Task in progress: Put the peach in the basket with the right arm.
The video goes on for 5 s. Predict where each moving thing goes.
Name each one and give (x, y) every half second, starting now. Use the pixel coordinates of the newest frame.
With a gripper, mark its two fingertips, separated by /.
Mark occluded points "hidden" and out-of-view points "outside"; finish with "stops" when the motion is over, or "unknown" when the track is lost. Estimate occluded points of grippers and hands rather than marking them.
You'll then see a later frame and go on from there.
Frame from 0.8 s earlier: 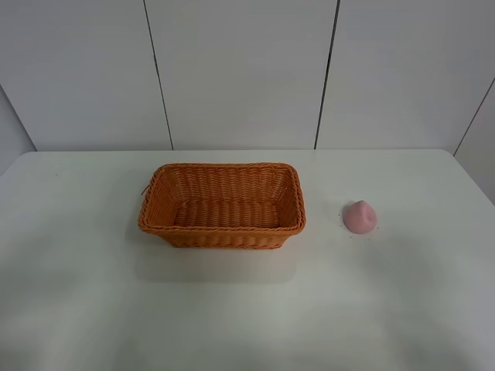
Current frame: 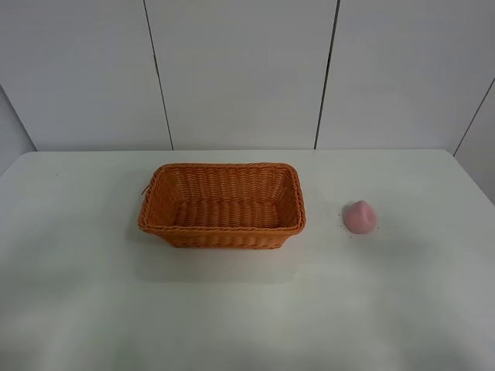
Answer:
pink peach: (360, 217) (360, 217) (360, 217) (360, 217) (360, 217) (360, 217) (361, 218) (367, 193) (373, 153) (329, 145) (272, 166)
black gripper: outside (430, 203)/(493, 203) (375, 192)/(425, 192) (358, 194)/(405, 195) (346, 200)/(391, 198) (339, 211)/(382, 210) (350, 219)/(378, 218) (362, 198)/(378, 192) (369, 158)/(380, 147) (326, 150)/(337, 138) (269, 171)/(280, 159)

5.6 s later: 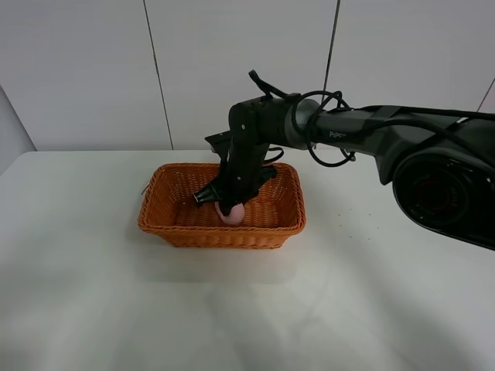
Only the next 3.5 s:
black gripper: (225, 215)/(236, 203) (238, 191)/(278, 179) (276, 150)/(320, 143) (316, 119)/(363, 116) (367, 147)/(421, 145) (419, 175)/(478, 175) outside outside

